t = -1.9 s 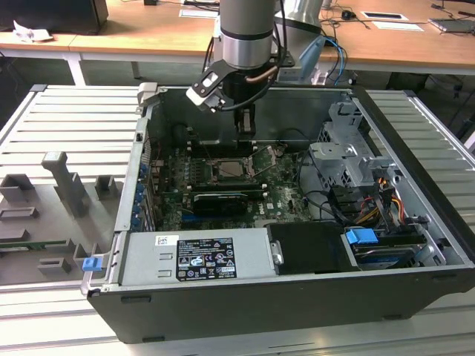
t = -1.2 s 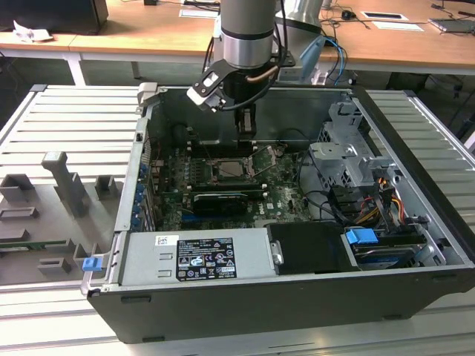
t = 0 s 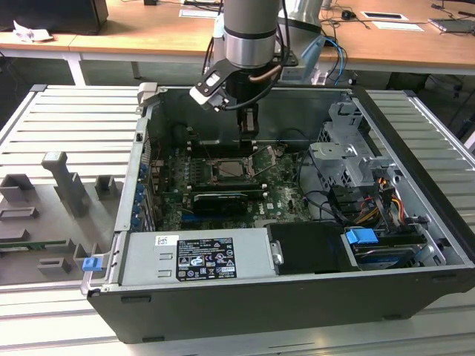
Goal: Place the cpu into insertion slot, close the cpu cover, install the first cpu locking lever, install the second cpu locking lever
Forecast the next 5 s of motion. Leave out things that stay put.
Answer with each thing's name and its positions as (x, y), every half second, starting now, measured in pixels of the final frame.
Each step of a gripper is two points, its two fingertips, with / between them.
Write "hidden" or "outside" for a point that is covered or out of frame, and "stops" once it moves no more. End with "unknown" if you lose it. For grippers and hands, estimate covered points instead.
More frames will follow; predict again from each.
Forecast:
gripper: (245, 151)/(245, 151) (245, 151)/(245, 151) (246, 150)/(246, 150) (248, 150)/(248, 150) (248, 148)/(248, 148) (250, 148)/(250, 147) (253, 147)/(253, 147) (257, 147)/(257, 147) stops

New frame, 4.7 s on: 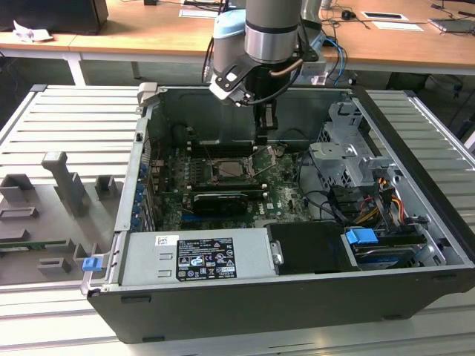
gripper: (260, 147)/(260, 147) (261, 147)/(261, 147) (262, 147)/(262, 147) (265, 147)/(265, 147) (269, 147)/(269, 147) (271, 147)/(271, 147) (273, 147)/(273, 147) (277, 147)/(277, 147) (278, 148)/(278, 148) stops

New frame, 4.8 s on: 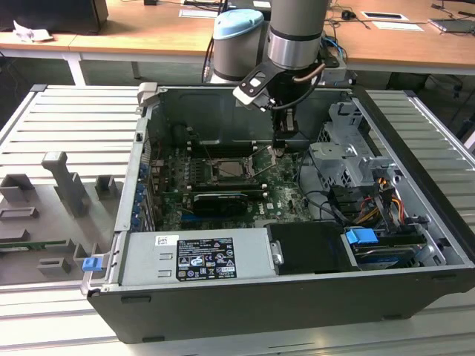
metal CPU socket cover: (262, 161) (262, 161) (262, 161) (262, 161) (261, 160) (260, 159) (259, 158) (258, 158) (254, 156) (251, 155) (249, 155)
gripper: (279, 150)/(279, 150) (281, 152)/(281, 152) (283, 155)/(283, 155) (283, 158)/(283, 158) (277, 160)/(277, 159) (273, 160)/(273, 159) (272, 160)/(272, 159) (270, 160)/(270, 159) (266, 160)/(266, 160) (262, 160)/(262, 160) (259, 160)/(259, 160)

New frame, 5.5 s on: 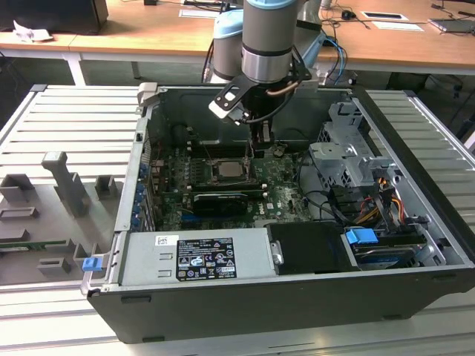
metal CPU socket cover: (248, 155) (241, 158) (235, 162) (231, 168) stops
gripper: (257, 160)/(257, 160) (256, 160)/(256, 160) (254, 161)/(254, 160) (252, 161)/(252, 161) (249, 162)/(249, 161) (245, 162)/(245, 162) (243, 163)/(243, 163) (241, 163)/(241, 163) (240, 164)/(240, 164) (236, 165)/(236, 165) (231, 166)/(231, 165)

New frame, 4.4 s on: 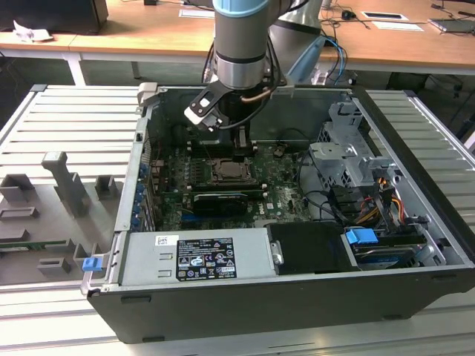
gripper: (237, 165)/(237, 165) (231, 165)/(231, 165) (229, 166)/(229, 165) (229, 166)/(229, 165) (229, 165)/(229, 165) (229, 164)/(229, 164) (229, 164)/(229, 164) (229, 164)/(229, 164) (229, 163)/(229, 162) (229, 160)/(229, 160) (230, 155)/(230, 155)

